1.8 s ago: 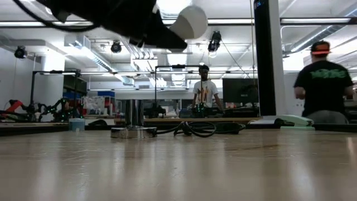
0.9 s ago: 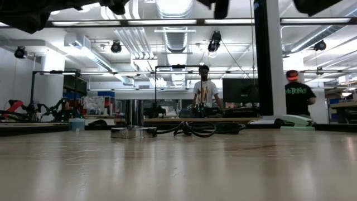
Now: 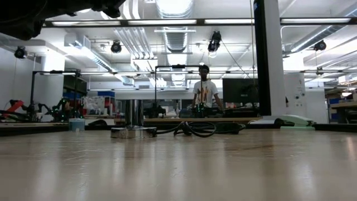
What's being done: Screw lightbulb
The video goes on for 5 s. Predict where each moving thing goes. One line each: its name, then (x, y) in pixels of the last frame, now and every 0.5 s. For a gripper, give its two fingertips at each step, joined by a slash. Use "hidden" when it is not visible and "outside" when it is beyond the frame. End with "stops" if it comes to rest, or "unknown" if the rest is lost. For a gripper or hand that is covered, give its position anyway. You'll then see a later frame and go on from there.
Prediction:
white light bulb: hidden hidden hidden hidden hidden hidden hidden (152, 53) (137, 72) (136, 77) (135, 83)
robot's left gripper: outside outside outside outside outside outside (141, 37)/(143, 35) (116, 55)/(117, 53) (115, 64)/(115, 64) (116, 69)/(116, 69) (119, 66)/(119, 66)
robot's right gripper: outside outside outside outside outside outside (143, 2)/(149, 10) (142, 62)/(147, 68) (129, 78)/(134, 82) (129, 82)/(134, 85) (127, 89)/(132, 91)

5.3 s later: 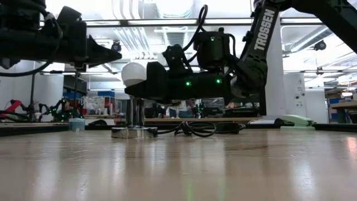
robot's left gripper: (122, 56)/(122, 56) (143, 59)/(143, 59) (145, 61)/(145, 61) (145, 61)/(145, 61) (146, 62)/(146, 62) (146, 62)/(146, 62) (146, 62)/(146, 62) (149, 56)/(149, 56) stops
robot's right gripper: (127, 91)/(132, 93) (126, 95)/(133, 97) (125, 93)/(132, 95) (125, 94)/(133, 97) (126, 95)/(135, 99) (140, 96)/(148, 99) (165, 99)/(169, 100) (169, 72)/(170, 75) (172, 79)/(173, 80) (170, 87)/(172, 89) (170, 80)/(171, 83)

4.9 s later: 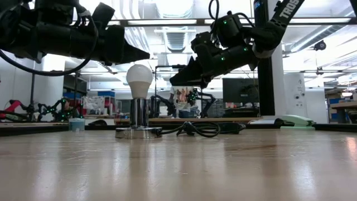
robot's left gripper: (150, 56)/(150, 56) (150, 55)/(150, 55) (149, 51)/(150, 50) (124, 62)/(124, 62) (125, 76)/(125, 76) (125, 78)/(125, 78) (126, 77)/(126, 77) (127, 78)/(127, 78) (125, 70)/(125, 70) stops
robot's right gripper: (170, 81)/(171, 83) (169, 78)/(170, 80) (164, 64)/(164, 65) (159, 69)/(159, 69) (154, 74)/(154, 74) (153, 76)/(153, 76) (151, 72)/(151, 72) (149, 72)/(149, 72) (157, 80)/(157, 80) (153, 73)/(153, 73) (153, 74)/(153, 74)

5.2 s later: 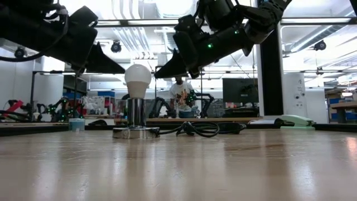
robot's left gripper: (125, 72)/(125, 72) (124, 76)/(124, 76) (123, 75)/(123, 75) (125, 76)/(125, 76) (122, 76)/(122, 76) (122, 76)/(122, 76) (121, 78)/(121, 78) stops
robot's right gripper: (155, 76)/(155, 76) (150, 72)/(150, 72) (155, 80)/(155, 80) (150, 73)/(150, 73) (153, 76)/(153, 76) (149, 77)/(149, 77) (144, 78)/(144, 78) (151, 82)/(151, 82) (144, 76)/(144, 76) (151, 84)/(151, 84) (146, 76)/(146, 76)

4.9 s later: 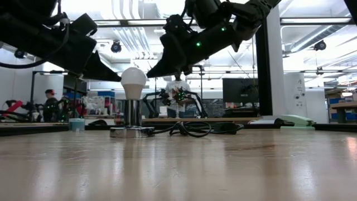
robot's left gripper: (121, 79)/(121, 79) (121, 79)/(121, 79) (121, 82)/(121, 82) (121, 82)/(121, 82) (121, 82)/(121, 82) (121, 82)/(121, 82) (120, 83)/(120, 83) (120, 81)/(120, 81) (121, 79)/(121, 79) (122, 81)/(122, 81) (118, 87)/(118, 87)
robot's right gripper: (147, 76)/(147, 76) (147, 78)/(147, 78) (149, 79)/(149, 79) (148, 79)/(148, 79) (148, 79)/(148, 79) (146, 77)/(146, 77) (152, 83)/(152, 83) (145, 74)/(145, 74) (151, 78)/(151, 78) (145, 82)/(145, 82) (150, 90)/(150, 90)

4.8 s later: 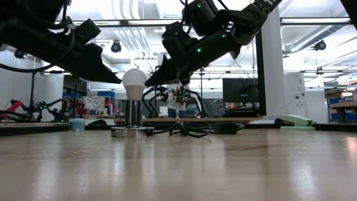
white light bulb: (134, 89) (134, 89) (133, 89) (133, 89) (133, 89) (133, 89) (133, 89) (131, 89) (129, 89) (127, 89) (126, 90)
chrome lamp base with cord: (133, 119) (133, 119) (133, 119) (133, 119) (133, 119) (133, 119) (133, 119) (132, 119) (130, 119) (127, 119) (125, 119)
robot's left gripper: (121, 82)/(121, 82) (118, 86)/(118, 86) (126, 66)/(126, 66) (129, 59)/(129, 59) (128, 63)/(128, 63) (128, 64)/(128, 64) (127, 64)/(127, 64) (121, 67)/(121, 67) (114, 80)/(114, 80) (115, 79)/(115, 79) (112, 83)/(112, 83)
robot's right gripper: (146, 84)/(146, 84) (155, 95)/(155, 95) (158, 77)/(158, 77) (162, 73)/(162, 73) (210, 76)/(210, 76) (204, 67)/(204, 67) (178, 74)/(178, 74) (157, 64)/(157, 64) (140, 76)/(140, 76) (138, 75)/(138, 76) (141, 76)/(141, 76)

